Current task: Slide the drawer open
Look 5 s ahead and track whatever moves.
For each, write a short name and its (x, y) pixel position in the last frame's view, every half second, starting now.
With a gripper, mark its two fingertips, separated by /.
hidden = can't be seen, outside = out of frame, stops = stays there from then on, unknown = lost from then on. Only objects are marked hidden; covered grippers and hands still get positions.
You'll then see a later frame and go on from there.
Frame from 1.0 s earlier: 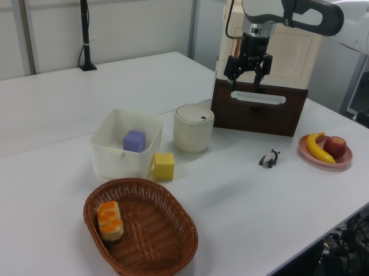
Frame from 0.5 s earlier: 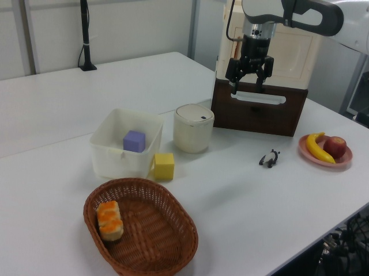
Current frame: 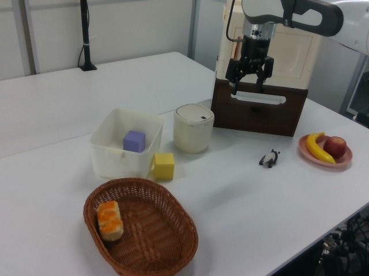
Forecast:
dark brown drawer with white handle: (259, 97) (259, 97) (259, 97) (259, 97) (259, 97) (259, 97) (259, 97) (260, 98) (261, 106) stops
gripper: (257, 91)/(234, 94) (257, 92)/(234, 95) (256, 93)/(235, 96) (261, 94)/(250, 98) (262, 93)/(257, 103) (265, 91)/(264, 101) (259, 100)/(259, 111) (261, 104)/(262, 115) (263, 111)/(266, 122) (261, 109)/(263, 119) (257, 103)/(249, 111)

